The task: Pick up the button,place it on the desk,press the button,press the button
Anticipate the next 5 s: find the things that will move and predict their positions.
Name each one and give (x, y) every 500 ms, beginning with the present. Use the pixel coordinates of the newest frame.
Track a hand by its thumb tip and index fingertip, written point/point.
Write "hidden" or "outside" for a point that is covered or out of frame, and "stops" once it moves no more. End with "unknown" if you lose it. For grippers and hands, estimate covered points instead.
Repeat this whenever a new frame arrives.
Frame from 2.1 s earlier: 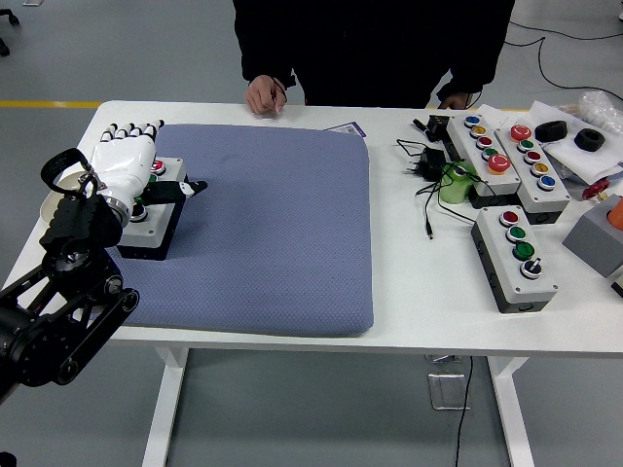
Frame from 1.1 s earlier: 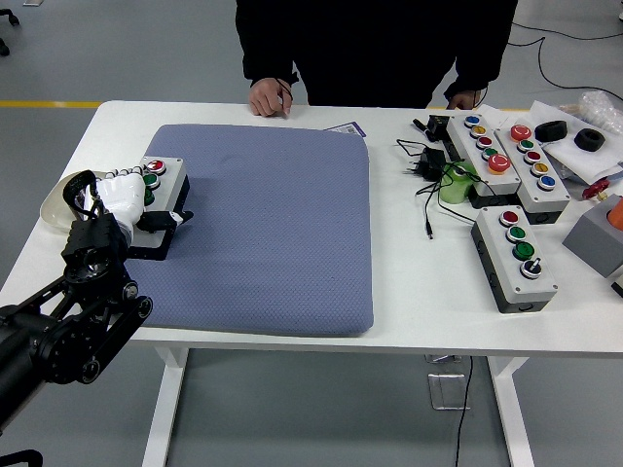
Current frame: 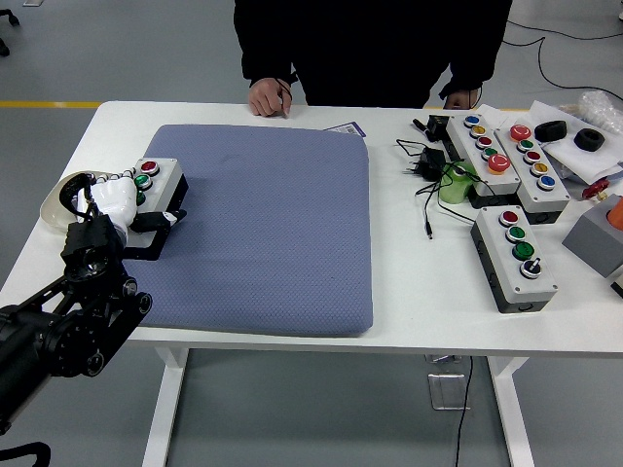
grey four-button control box: (149, 208) (152, 210) (157, 207) (192, 209) (234, 230) (259, 254) (272, 272) stops
white five-fingered robot hand: (185, 213)/(133, 171) (181, 211)/(139, 172) (182, 205)/(146, 169) (216, 206)/(193, 170) (254, 235)/(248, 190) (272, 252)/(268, 219) (277, 242)/(265, 233) (273, 210)/(267, 210) (274, 215)/(274, 196) (283, 242)/(294, 192) (289, 259)/(299, 172)
human hand on the left: (287, 113)/(277, 111) (288, 115)/(278, 112) (290, 116)/(275, 115) (305, 114)/(251, 124) (310, 113)/(254, 124) stops
human hand on the right: (445, 108)/(456, 112) (448, 108)/(459, 112) (463, 107)/(475, 111) (527, 101)/(545, 102) (506, 99)/(520, 104) (484, 100)/(501, 108) (479, 96)/(488, 107) (472, 94)/(473, 104) (463, 96)/(464, 102) (451, 100)/(449, 106) (450, 97)/(450, 105)

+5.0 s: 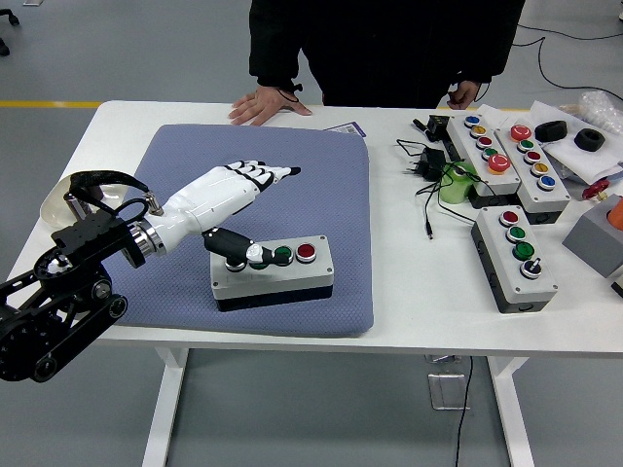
white five-fingered robot hand: (289, 260)/(299, 170) (274, 258)/(309, 178) (269, 206)/(307, 176) (260, 216)/(291, 208) (256, 237)/(284, 232) (262, 258)/(285, 250) (268, 251)/(291, 243) (273, 242)/(300, 236) (278, 255)/(305, 248) (280, 261)/(308, 252) (283, 190)/(314, 181)
human hand on the right: (450, 97)/(450, 105) (451, 99)/(450, 106) (452, 98)/(451, 106) (452, 98)/(451, 106) (454, 99)/(452, 107) (455, 100)/(453, 107) (455, 100)/(453, 107) (455, 100)/(453, 107) (455, 100)/(453, 107) (455, 99)/(454, 107) (462, 76)/(457, 91)

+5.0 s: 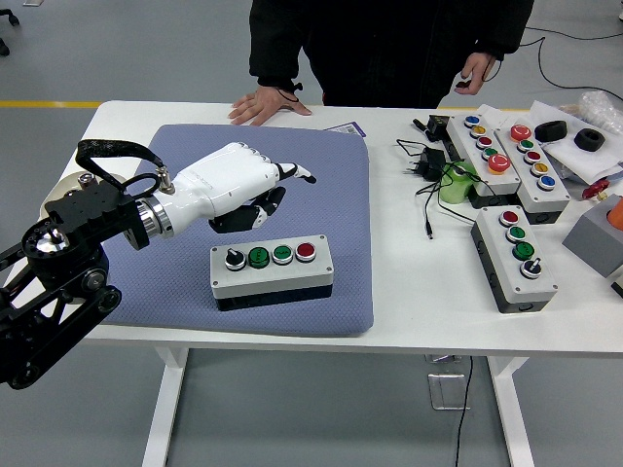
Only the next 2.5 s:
grey four-button control box: (272, 272) (272, 272) (272, 272) (264, 262) (223, 227) (179, 199)
white five-fingered robot hand: (283, 190)/(314, 181) (288, 195)/(281, 118) (147, 82)/(154, 76) (54, 80)/(84, 91) (34, 101)/(67, 109) (36, 112)/(67, 119)
human hand on the left: (311, 113)/(255, 125) (310, 113)/(255, 125) (283, 100)/(247, 113) (244, 81)/(231, 95) (211, 94)/(191, 101) (176, 113)/(139, 118)
human hand on the right: (462, 76)/(457, 91) (427, 22)/(431, 51) (361, 127)/(384, 166) (306, 209)/(333, 252) (251, 175)/(268, 208) (196, 145)/(219, 172)

